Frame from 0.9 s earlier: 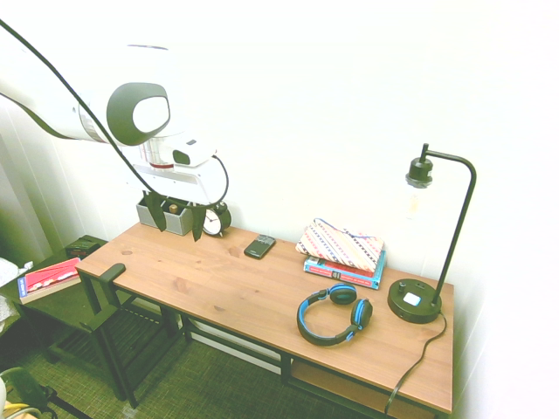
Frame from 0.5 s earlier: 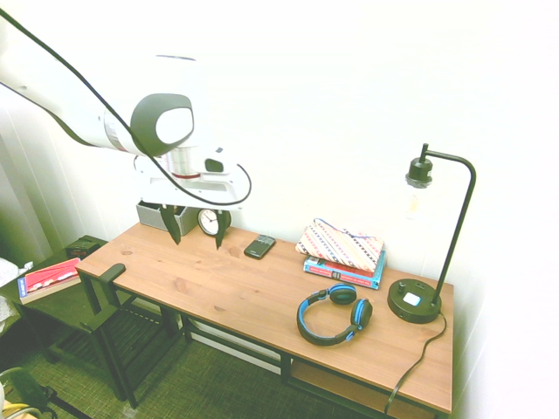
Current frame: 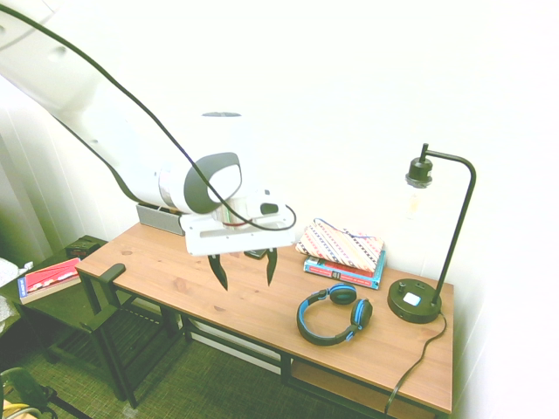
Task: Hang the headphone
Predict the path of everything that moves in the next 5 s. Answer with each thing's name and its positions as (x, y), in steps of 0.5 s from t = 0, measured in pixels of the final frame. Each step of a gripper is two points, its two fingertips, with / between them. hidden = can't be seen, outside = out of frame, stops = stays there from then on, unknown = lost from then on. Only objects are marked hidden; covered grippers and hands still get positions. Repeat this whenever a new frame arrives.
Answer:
black and blue headphones: (335, 314) (335, 314) (335, 314) (335, 314) (311, 297) (285, 279) (244, 263) (109, 267) (87, 313) (87, 329) (98, 335)
gripper: (272, 288)/(234, 292) (312, 327)/(276, 330) (321, 317)/(286, 318) (318, 321)/(292, 321) (312, 325)/(298, 324) (304, 296)/(301, 295) (198, 238)/(197, 237) (86, 250)/(85, 250) (68, 292)/(68, 291) (72, 309)/(71, 308) (82, 311)/(82, 310)

